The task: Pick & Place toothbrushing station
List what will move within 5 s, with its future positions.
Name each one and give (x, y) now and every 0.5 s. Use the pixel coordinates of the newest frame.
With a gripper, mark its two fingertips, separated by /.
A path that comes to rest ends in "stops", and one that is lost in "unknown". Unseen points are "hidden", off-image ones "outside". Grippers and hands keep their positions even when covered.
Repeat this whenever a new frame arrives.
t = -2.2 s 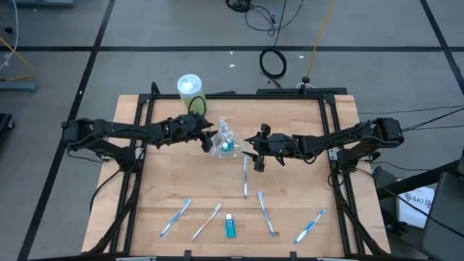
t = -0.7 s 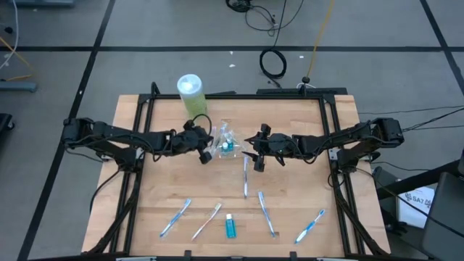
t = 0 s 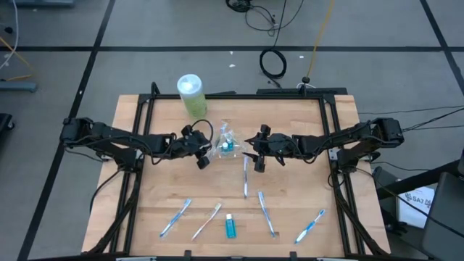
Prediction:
small teal bottle with white cap: (231, 226) (231, 226) (231, 226) (231, 226) (231, 226) (230, 226) (229, 226) (229, 226) (231, 224) (233, 208) (232, 167)
robot's left gripper: (209, 142)/(212, 146) (213, 160)/(215, 166) (223, 190)/(220, 198) (233, 205)/(227, 215) (230, 215)/(222, 222) (231, 215)/(222, 221) (229, 216)/(220, 222) (229, 215)/(220, 221) (227, 215)/(224, 218) (229, 200)/(226, 203) (226, 158)/(224, 160)
robot's right gripper: (243, 152)/(245, 142) (243, 162)/(243, 151) (244, 167)/(244, 157) (255, 198)/(252, 187) (255, 203)/(252, 192) stops

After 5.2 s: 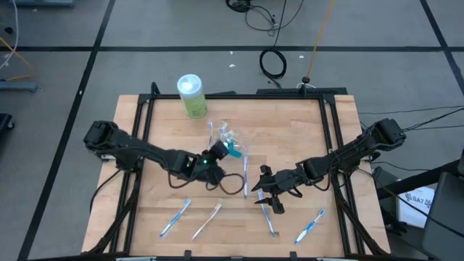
robot's left gripper: (225, 148)/(222, 150) (223, 138)/(220, 139) (221, 140)/(218, 140) (224, 144)/(221, 144) (226, 146)/(220, 146) (231, 150)/(225, 151) (226, 149)/(223, 154) (202, 148)/(202, 156) (189, 152)/(190, 159) (194, 153)/(195, 161) (195, 152)/(196, 160)
robot's right gripper: (255, 203)/(252, 192) (255, 203)/(252, 192) (255, 203)/(252, 192) (255, 203)/(252, 192) (255, 203)/(252, 192) (255, 203)/(252, 192) (255, 203)/(252, 191) (251, 197)/(250, 185) (248, 183)/(250, 173) (250, 171)/(255, 164) (246, 169)/(251, 164)

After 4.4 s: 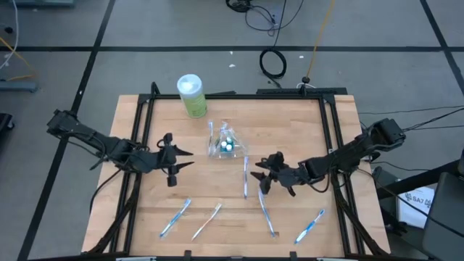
white and lavender toothbrush: (246, 177) (246, 177) (246, 177) (246, 177) (247, 178) (247, 176) (244, 142) (238, 135) (235, 139) stops
robot's right gripper: (250, 172)/(255, 165) (247, 169)/(253, 164) (242, 169)/(248, 164) (244, 167)/(247, 164) (246, 167)/(246, 167) (241, 170)/(241, 170) (244, 133)/(244, 133) (238, 127)/(238, 127) (235, 134)/(235, 134) (236, 139)/(236, 139) (235, 141)/(237, 137)

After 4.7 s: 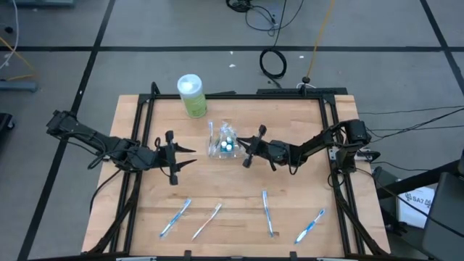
blue and white toothbrush: (175, 217) (175, 217) (175, 217) (175, 217) (175, 217) (176, 218) (176, 218) (179, 210) (197, 176) (208, 138) (212, 133)
robot's left gripper: (196, 152)/(197, 159) (196, 152)/(197, 159) (197, 157)/(197, 164) (197, 191)/(198, 197) (179, 204)/(183, 209) (180, 206)/(184, 211) (181, 204)/(184, 209) (185, 202)/(186, 202) (203, 174)/(203, 175) (209, 131)/(210, 131) (218, 128)/(218, 128)
robot's right gripper: (236, 140)/(236, 139) (236, 141)/(239, 134) (239, 144)/(244, 133) (242, 139)/(246, 128) (242, 136)/(246, 125) (242, 136)/(246, 125) (242, 135)/(246, 125) (242, 136)/(246, 126) (242, 136)/(246, 126) (242, 138)/(246, 128) (243, 140)/(247, 131)

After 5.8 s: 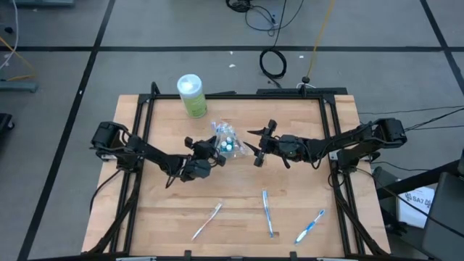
white and pink toothbrush: (207, 222) (207, 222) (207, 222) (207, 222) (207, 222) (207, 222) (207, 222) (208, 222) (208, 222) (211, 216) (216, 200)
robot's left gripper: (216, 137)/(216, 137) (217, 138)/(219, 139) (216, 137)/(221, 140) (214, 140)/(221, 145) (227, 170)/(229, 178) (225, 178)/(227, 186) (224, 188)/(225, 196) (212, 208)/(213, 216) (213, 213)/(214, 221) (213, 211)/(213, 216) (220, 201)/(220, 201)
robot's right gripper: (244, 141)/(247, 132) (243, 141)/(247, 132) (243, 141)/(247, 132) (244, 142)/(248, 133) (244, 144)/(248, 135) (255, 180)/(256, 171) (265, 197)/(265, 188) (264, 198)/(262, 188) (264, 197)/(262, 187) (264, 197)/(262, 187) (257, 170)/(259, 160)

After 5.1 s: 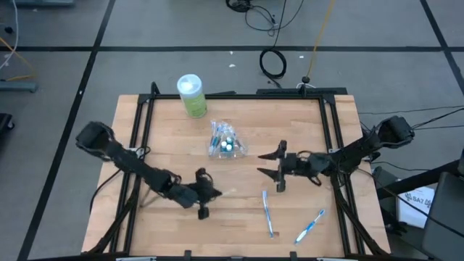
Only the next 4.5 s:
white and pink toothbrush: (218, 197) (217, 171) (224, 174) (227, 177) (228, 177) (228, 177) (228, 176) (233, 171) (239, 155) (241, 139)
robot's left gripper: (222, 195)/(222, 195) (220, 167)/(220, 167) (228, 170)/(228, 170) (231, 174)/(231, 174) (231, 175)/(231, 175) (231, 174)/(231, 174) (231, 173)/(231, 175) (228, 164)/(229, 168) (226, 159)/(227, 162) (209, 149)/(210, 153)
robot's right gripper: (257, 168)/(258, 158) (254, 164)/(255, 153) (243, 173)/(242, 162) (232, 181)/(230, 169) (231, 178)/(230, 170) (231, 175)/(230, 173) (230, 175)/(230, 174) (234, 172)/(234, 171) (245, 147)/(245, 147) (244, 132)/(244, 131)

